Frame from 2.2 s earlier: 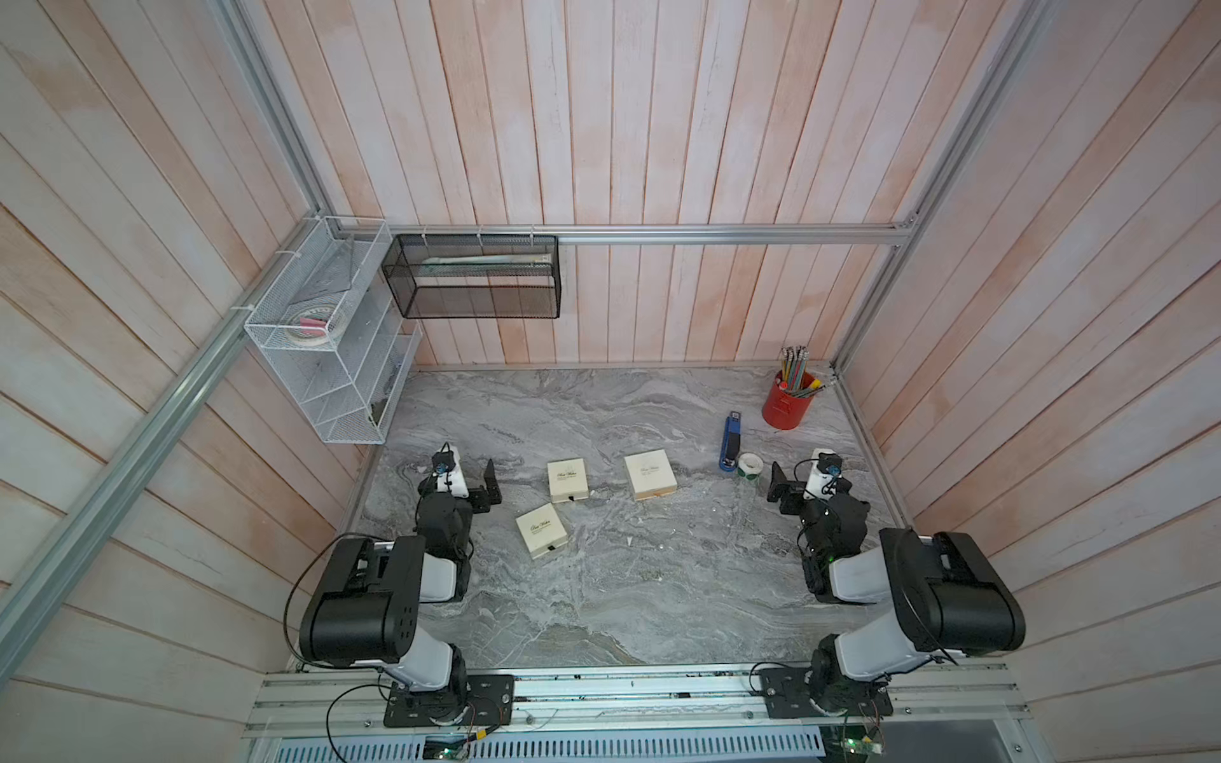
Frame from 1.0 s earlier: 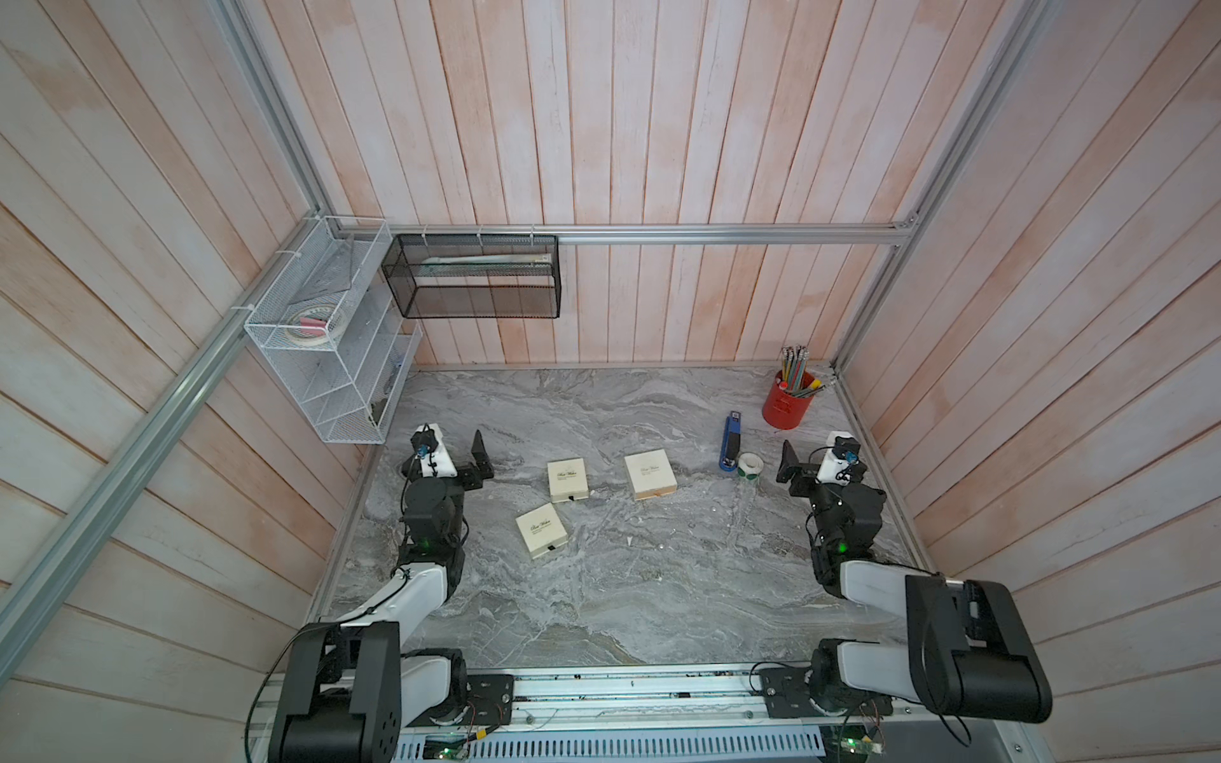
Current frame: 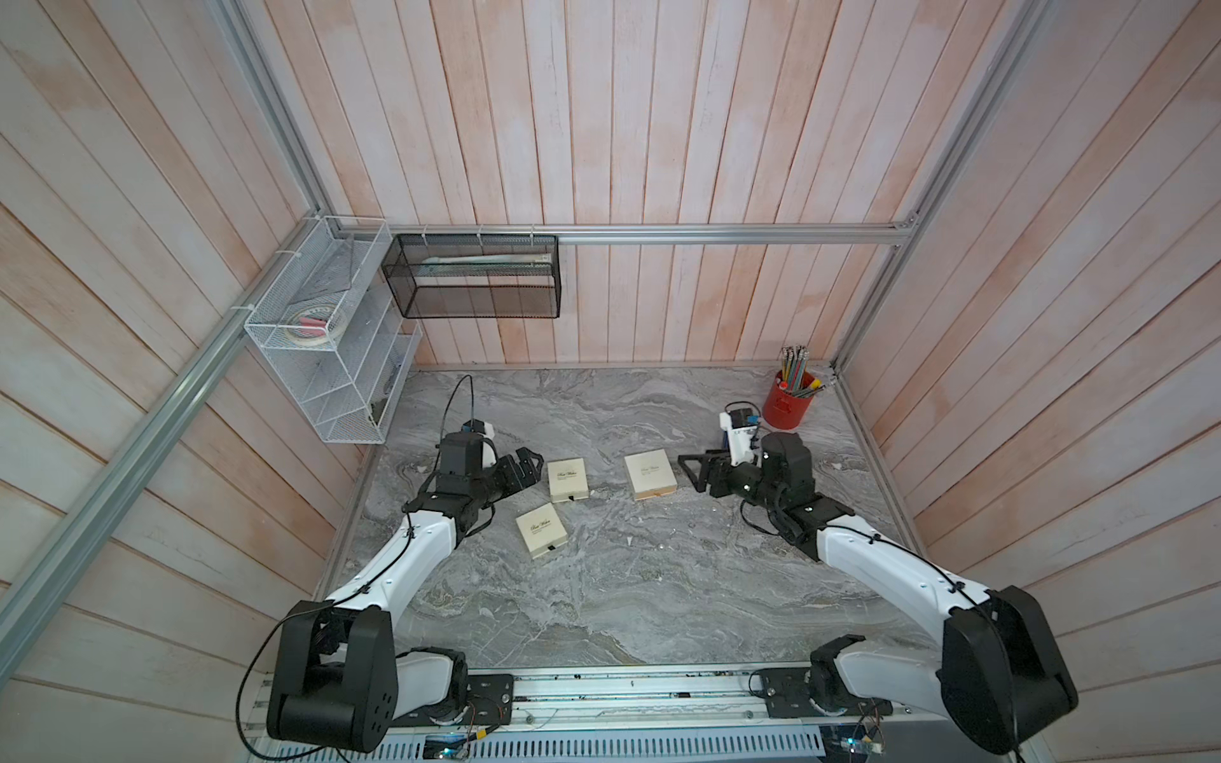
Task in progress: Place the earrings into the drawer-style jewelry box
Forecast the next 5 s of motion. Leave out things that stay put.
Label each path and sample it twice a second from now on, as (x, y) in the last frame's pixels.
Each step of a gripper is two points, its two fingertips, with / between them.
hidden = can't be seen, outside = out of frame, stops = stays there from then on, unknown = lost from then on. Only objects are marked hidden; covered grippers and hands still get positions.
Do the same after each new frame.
robot's left gripper: (506, 478)/(542, 461) (528, 500)/(555, 484) (531, 506)/(556, 491) (534, 521)/(556, 507) (538, 527)/(561, 513) (541, 535)/(558, 525) (544, 537)/(559, 529) (545, 537)/(558, 530) (541, 532)/(554, 525) stops
robot's right gripper: (679, 460)/(704, 456) (597, 538)/(607, 530) (574, 540)/(583, 533) (572, 539)/(580, 534) (600, 519)/(608, 515) (589, 526)/(595, 524) (587, 535)/(594, 534) stops

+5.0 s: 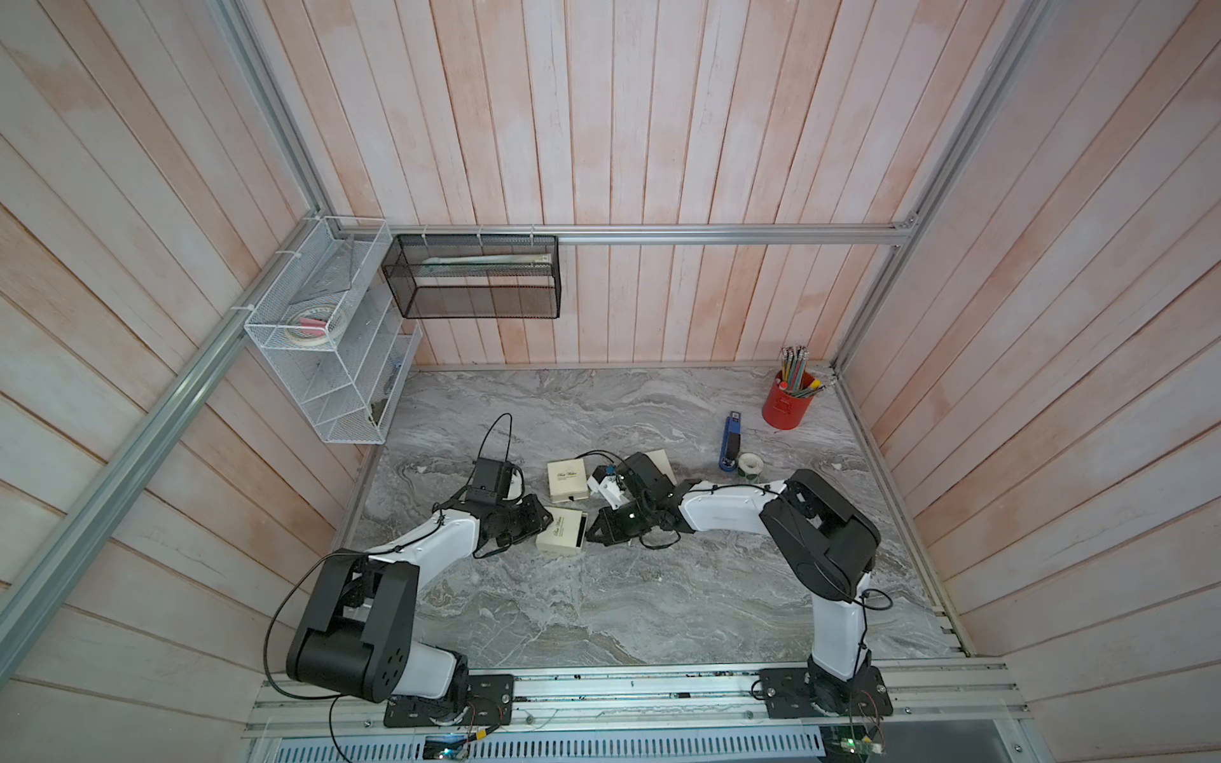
robot's left gripper: (540, 525)/(551, 520) (541, 525)/(552, 520) (541, 525)/(552, 520) (541, 525)/(552, 519) (541, 525)/(552, 519) (517, 507)/(549, 491) (558, 495)/(599, 485) (579, 533)/(617, 520) (581, 544)/(616, 531) stops
robot's right gripper: (589, 538)/(589, 538) (596, 540)/(596, 540) (606, 544)/(606, 544) (611, 545)/(611, 545) (611, 545)/(611, 545) (616, 539)/(628, 537) (658, 529)/(682, 526) (659, 534)/(670, 531) (655, 542)/(665, 536) stops

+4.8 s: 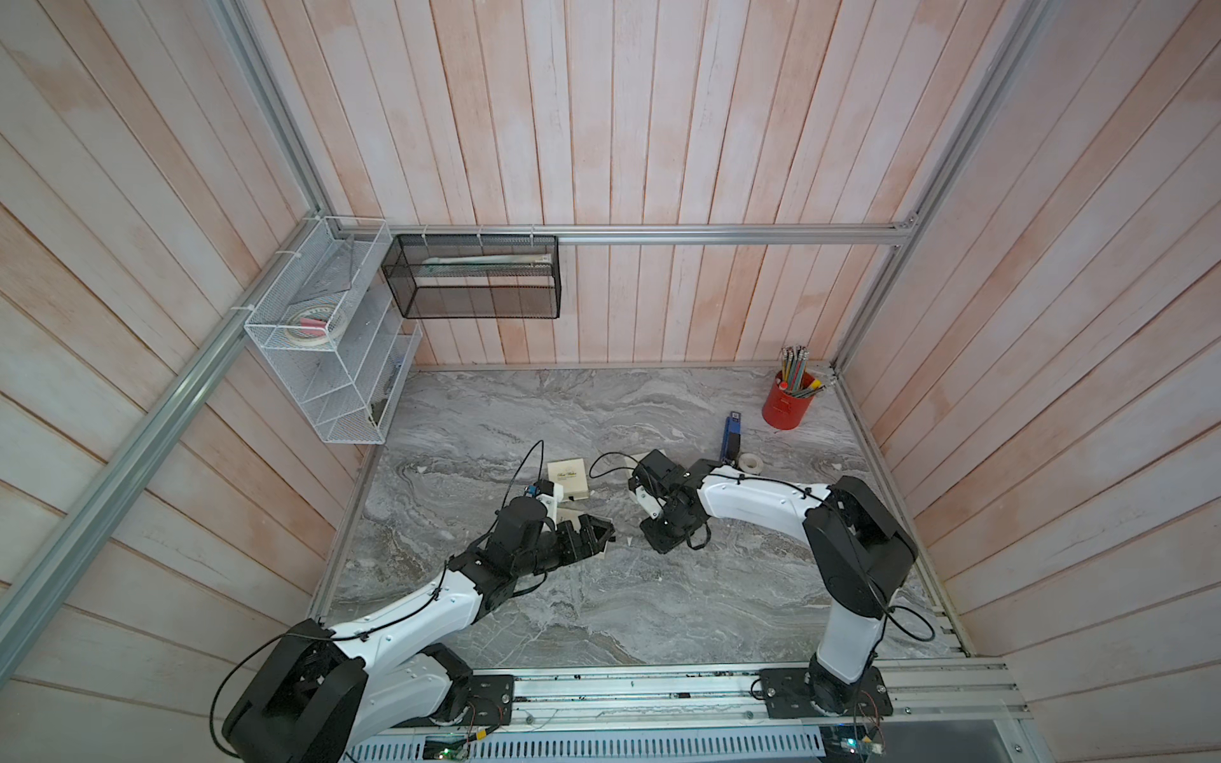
robot's left gripper: (580, 542)/(612, 529) (581, 544)/(613, 532) (585, 540)/(619, 531) (585, 537)/(619, 529) (569, 525)/(604, 516) (562, 525)/(598, 515) (563, 535)/(599, 523) (572, 536)/(607, 527) (604, 548)/(639, 545) (589, 541)/(620, 533) (589, 541)/(621, 534)
robot's right gripper: (655, 546)/(664, 540) (658, 545)/(666, 541) (657, 548)/(667, 542) (661, 550)/(668, 545) (656, 558)/(661, 554) (652, 562)/(660, 556) (658, 564)/(666, 558) (666, 557)/(674, 553) (656, 553)/(664, 553) (647, 571)/(656, 572) (652, 568)/(662, 568)

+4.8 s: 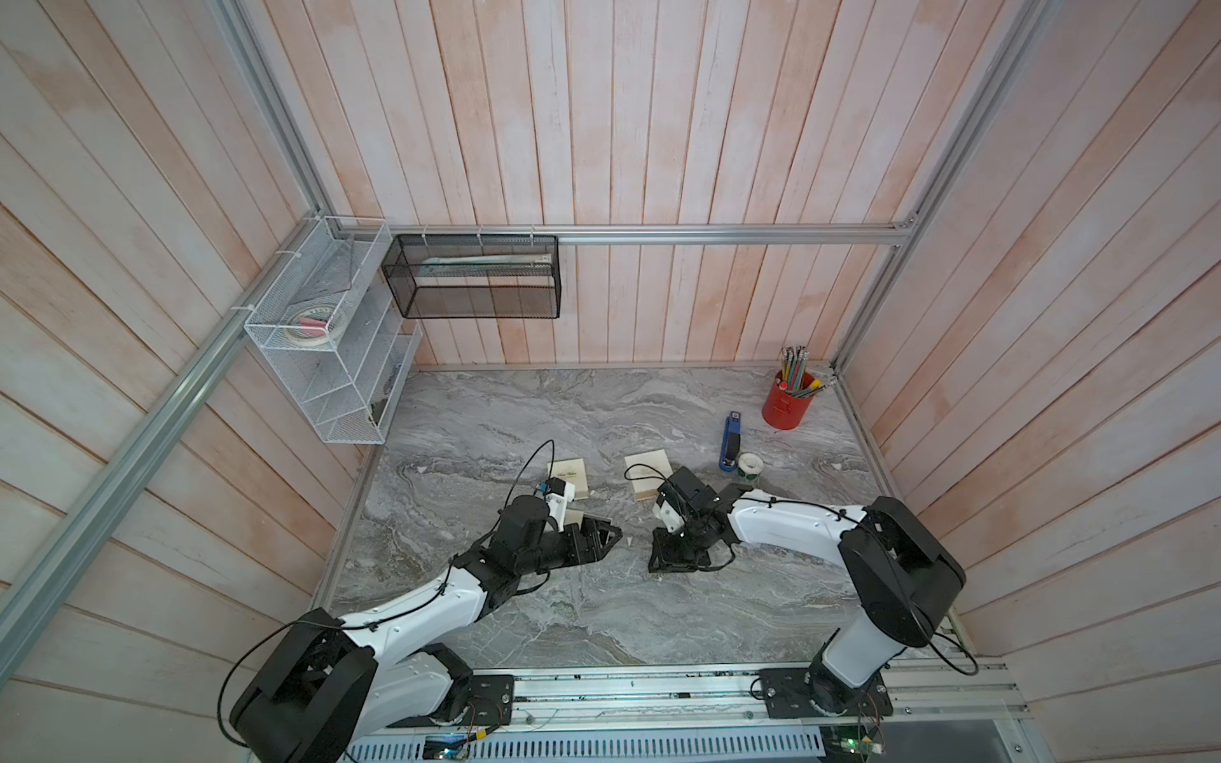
robot's left gripper: (589, 541)/(621, 534) (606, 551)/(637, 548) (601, 561)/(631, 556) (600, 560)/(630, 555) (600, 560)/(630, 555) (600, 560)/(630, 555) (599, 559)/(630, 554) (572, 508)/(600, 500) (560, 510)/(588, 498) (560, 523)/(586, 510) (558, 523)/(581, 510)
robot's right gripper: (651, 569)/(661, 570) (658, 549)/(668, 548) (656, 550)/(668, 547) (656, 557)/(668, 553) (654, 560)/(664, 556) (657, 560)/(664, 557) (658, 560)/(663, 558) (640, 516)/(645, 514) (611, 490)/(614, 488) (603, 510)/(606, 506) (593, 522)/(595, 517)

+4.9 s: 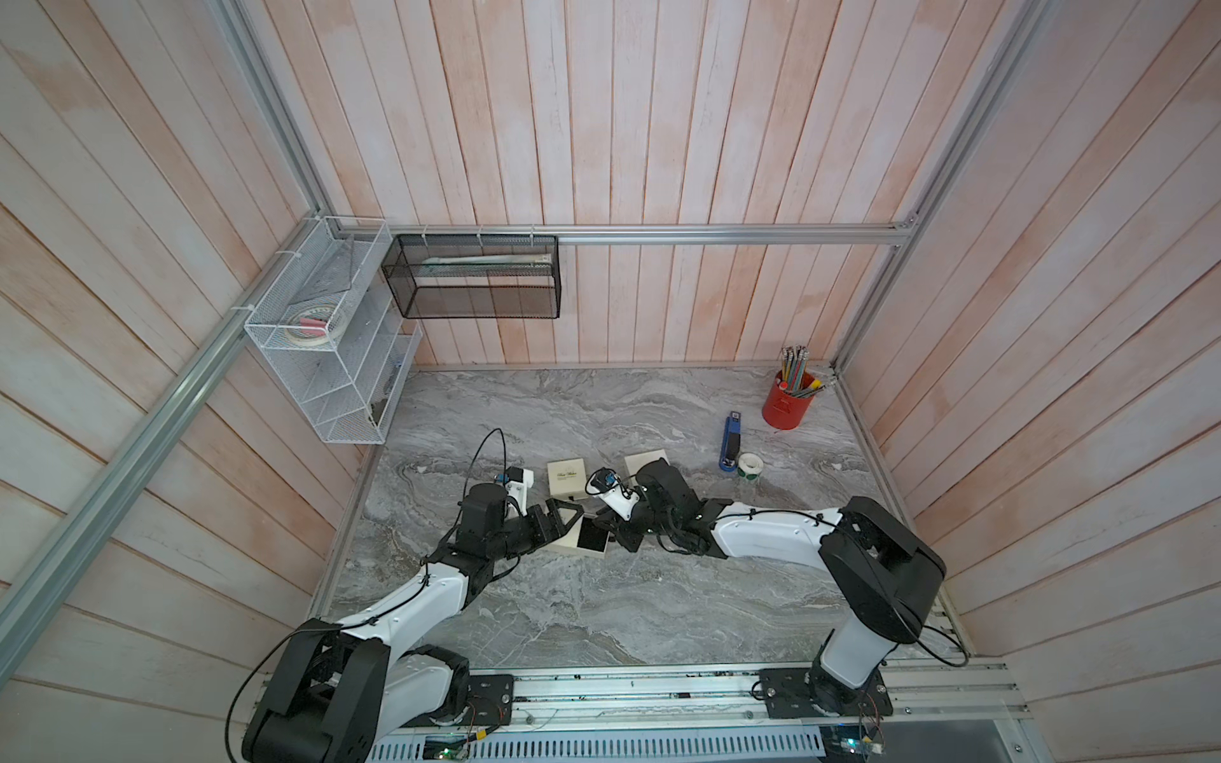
robot's left gripper: (558, 524)/(582, 510) (563, 523)/(579, 513) (563, 523)/(578, 514) (566, 526)/(580, 518) (567, 527)/(581, 519) (567, 528)/(581, 519) (567, 528)/(581, 520) (567, 528)/(581, 520) (567, 527)/(581, 519) (575, 508)/(592, 502) (636, 506)/(655, 504)
robot's right gripper: (595, 521)/(597, 517) (587, 520)/(590, 516) (588, 522)/(590, 517) (589, 524)/(591, 520) (591, 527)/(593, 523) (592, 528)/(594, 524) (592, 529)/(594, 525) (589, 530)/(594, 521) (587, 521)/(595, 509) (639, 486)/(646, 484) (711, 487)/(717, 488)

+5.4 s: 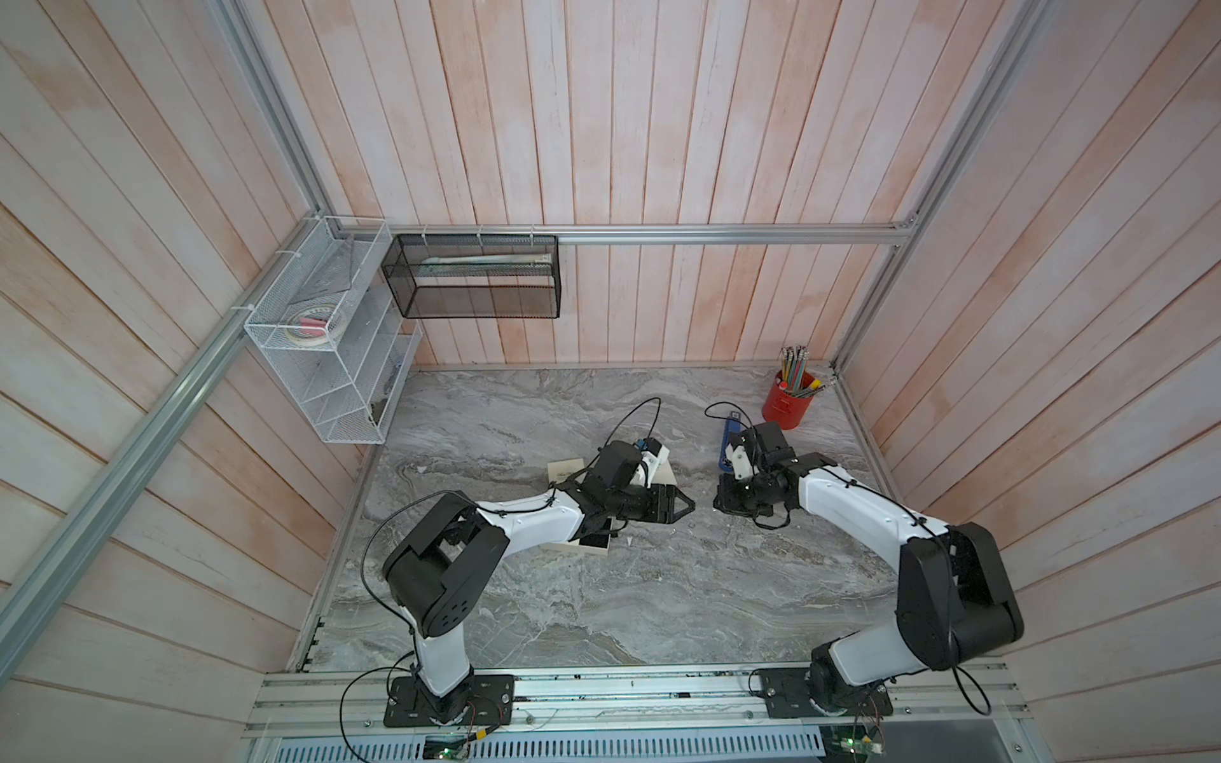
robot's left gripper: (673, 506)/(694, 507) (669, 502)/(696, 505) (668, 503)/(695, 507) (668, 503)/(695, 507) (666, 504)/(693, 507) (662, 503)/(690, 507) (636, 500)/(664, 502) (624, 520)/(653, 522) (622, 531)/(651, 534) (619, 526)/(648, 529) (620, 542)/(649, 546)
robot's right gripper: (715, 504)/(723, 506) (712, 505)/(724, 507) (711, 508)/(722, 510) (710, 513)/(719, 514) (710, 512)/(718, 513) (712, 512)/(717, 513) (697, 516)/(702, 516) (676, 547)/(681, 546) (675, 552)/(682, 551) (676, 536)/(687, 536) (668, 538)/(676, 536)

